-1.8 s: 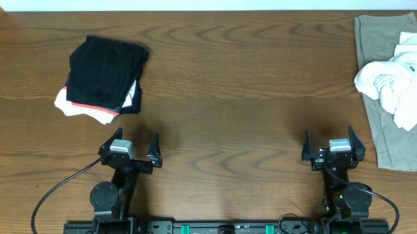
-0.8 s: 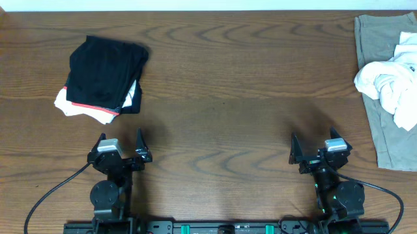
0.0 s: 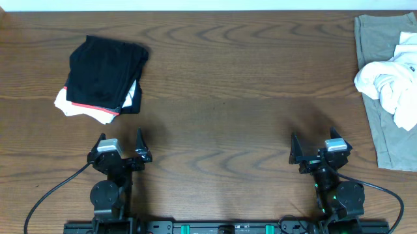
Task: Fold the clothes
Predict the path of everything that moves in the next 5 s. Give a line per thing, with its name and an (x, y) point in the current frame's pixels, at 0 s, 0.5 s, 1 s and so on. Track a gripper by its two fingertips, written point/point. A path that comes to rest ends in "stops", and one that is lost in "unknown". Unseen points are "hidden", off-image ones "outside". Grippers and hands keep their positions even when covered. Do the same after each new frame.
robot's right gripper: (293, 134)/(328, 128) (293, 134)/(328, 128) (293, 134)/(328, 128) (293, 134)/(328, 128) (293, 134)/(328, 128) (292, 134)/(327, 129) (324, 126)/(369, 123) (350, 78)/(397, 83) (380, 74)/outside (397, 90)/(416, 101) (387, 100)/(405, 112)

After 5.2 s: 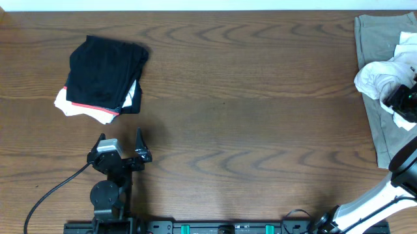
white T-shirt with black lettering: (396, 81) (395, 81) (350, 83) (306, 86) (274, 90) (261, 96) stops
robot's left gripper: (107, 134)/(140, 129) (107, 134)/(140, 129) (107, 134)/(140, 129) (107, 134)/(140, 129) (107, 134)/(140, 129) (107, 134)/(140, 129) (106, 134)/(140, 129) (117, 130)/(151, 130) (138, 90)/(174, 93) (197, 81)/(228, 93) (213, 89)/(229, 93)
robot's right gripper: (388, 101)/(398, 109) (390, 96)/(390, 96) (355, 50)/(355, 50) (225, 73)/(225, 73) (180, 100)/(193, 92) (239, 72)/(258, 68) (315, 75)/(339, 80) (320, 81)/(344, 85) stops

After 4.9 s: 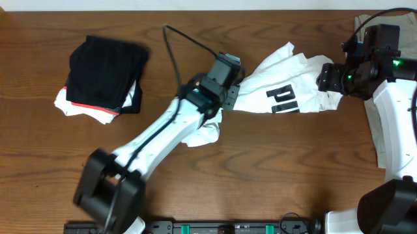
white T-shirt with black lettering: (261, 96) (261, 96) (261, 96) (261, 96) (261, 96) (261, 96) (261, 96) (261, 96) (263, 96) (258, 105) (255, 109)
robot's left gripper: (216, 85)/(232, 90) (210, 96)/(225, 98) (207, 96)/(222, 98) (210, 101)/(217, 101) (210, 95)/(210, 95) (209, 96)/(227, 98) (211, 100)/(229, 102) (215, 100)/(218, 101) (206, 94)/(207, 94) (185, 131)/(186, 131) (185, 136)/(186, 136)
robot's right gripper: (317, 81)/(343, 86) (317, 81)/(343, 86) (317, 81)/(343, 86) (316, 83)/(343, 88) (318, 83)/(341, 87) (318, 83)/(341, 87) (317, 83)/(341, 87) (317, 83)/(341, 87) (317, 84)/(341, 88) (315, 89)/(339, 93) (310, 89)/(319, 90)

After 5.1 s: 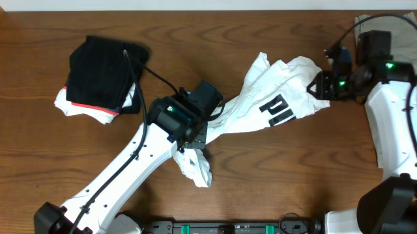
white T-shirt with black lettering: (255, 109) (255, 109) (251, 106) (245, 104) (228, 113) (218, 125) (222, 131) (233, 130) (243, 125) (245, 122) (240, 120)
robot's left gripper: (186, 135)/(187, 135) (188, 132)/(189, 132) (172, 120)/(173, 120) (160, 104)/(161, 104) (173, 98)/(174, 98) (186, 98)/(187, 99) (233, 89)/(234, 90) (240, 88)/(241, 89) (264, 72)/(265, 73) (188, 38)/(212, 42) (167, 58)/(206, 57)
robot's right gripper: (305, 89)/(314, 90) (283, 101)/(288, 101) (296, 112)/(298, 112) (305, 125)/(305, 125) (313, 103)/(313, 103) (319, 94)/(319, 94) (316, 94)/(316, 94) (320, 91)/(320, 91) (323, 88)/(323, 88) (322, 92)/(322, 92) (320, 95)/(323, 95)

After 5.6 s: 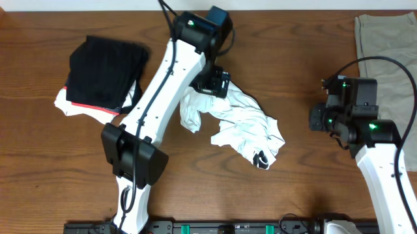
white T-shirt with black lettering: (235, 117) (235, 117) (235, 117) (235, 116) (237, 101) (236, 99) (236, 99) (236, 99) (236, 99) (233, 100) (230, 103)
robot's left gripper: (184, 88)/(217, 96) (196, 94)/(228, 105) (180, 89)/(213, 96) (180, 89)/(212, 96) (184, 91)/(216, 97) (215, 114)/(237, 125) (225, 119)/(245, 130) (229, 124)/(248, 135) (230, 126)/(247, 136) (234, 125)/(247, 132) (238, 128)/(238, 129)
robot's right gripper: (309, 111)/(314, 111) (279, 122)/(286, 122) (255, 133)/(265, 132) (256, 127)/(256, 127) (276, 97)/(281, 97) (282, 105)/(298, 106) (300, 108)/(315, 111) stops

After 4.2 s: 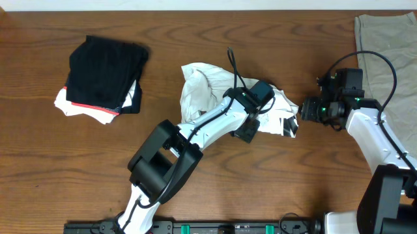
white T-shirt with black lettering: (236, 99) (232, 101) (228, 103) (218, 107) (214, 114) (215, 125) (218, 124) (210, 116) (201, 114) (199, 114) (202, 95)
robot's left gripper: (232, 126)/(247, 135) (236, 125)/(246, 131) (236, 128)/(236, 128) (226, 86)/(227, 87) (210, 73)/(211, 74) (199, 59)/(200, 60) (214, 69)/(215, 69) (203, 42)/(205, 43) (175, 48)/(176, 48) (188, 63)/(189, 63) (188, 18)/(189, 18)
robot's right gripper: (299, 109)/(315, 112) (299, 109)/(315, 112) (300, 109)/(315, 112) (306, 111)/(324, 115) (306, 111)/(324, 115) (306, 111)/(323, 115) (305, 111)/(323, 115) (303, 110)/(320, 115) (299, 109)/(315, 113) (281, 108)/(289, 109) (226, 126)/(234, 120)

